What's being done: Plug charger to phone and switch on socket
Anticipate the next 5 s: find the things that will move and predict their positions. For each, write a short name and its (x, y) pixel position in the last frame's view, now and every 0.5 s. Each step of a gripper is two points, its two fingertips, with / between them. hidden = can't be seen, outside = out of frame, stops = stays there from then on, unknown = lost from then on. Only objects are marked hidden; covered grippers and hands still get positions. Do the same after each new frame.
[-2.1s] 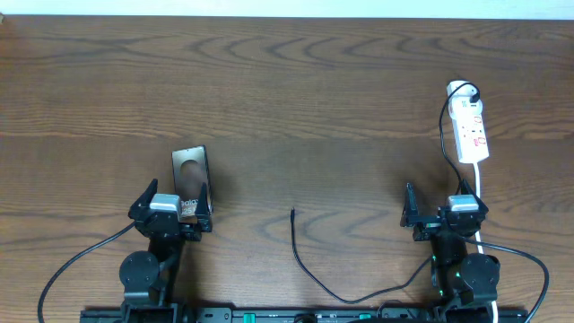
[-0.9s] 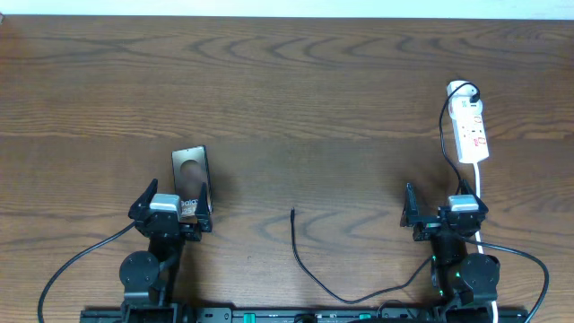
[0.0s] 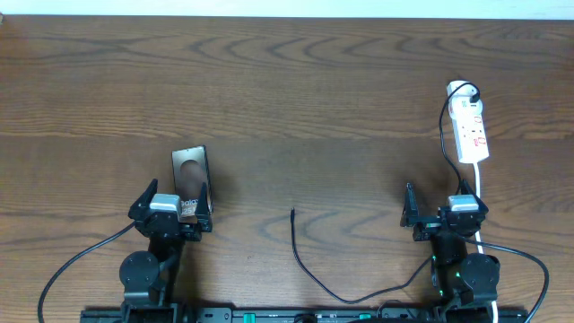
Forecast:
robot's left gripper: (159, 181)/(204, 186) (159, 181)/(204, 186) (159, 181)/(204, 186) (154, 169)/(201, 174) (148, 129)/(196, 130) (154, 147)/(198, 145) (161, 155)/(205, 152) (162, 158)/(207, 155) (168, 172)/(210, 168) (170, 179)/(212, 173) (168, 179)/(209, 173)

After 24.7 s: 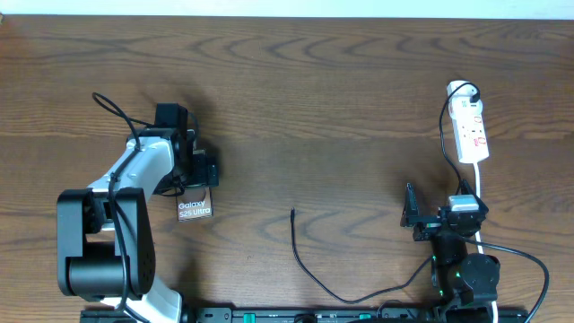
Galaxy smartphone: (192, 185) (192, 185) (192, 185) (191, 185) (193, 184) (193, 184) (191, 184) (191, 184) (194, 183) (196, 170) (229, 161)
robot's left gripper: (173, 185)/(212, 181) (173, 191)/(212, 187) (175, 191)/(211, 187) (180, 190)/(206, 187) (175, 190)/(211, 187) (179, 189)/(207, 186) (179, 188)/(207, 185) (179, 188)/(207, 185) (180, 189)/(208, 186) (184, 175)/(212, 171) (219, 168)/(242, 161)

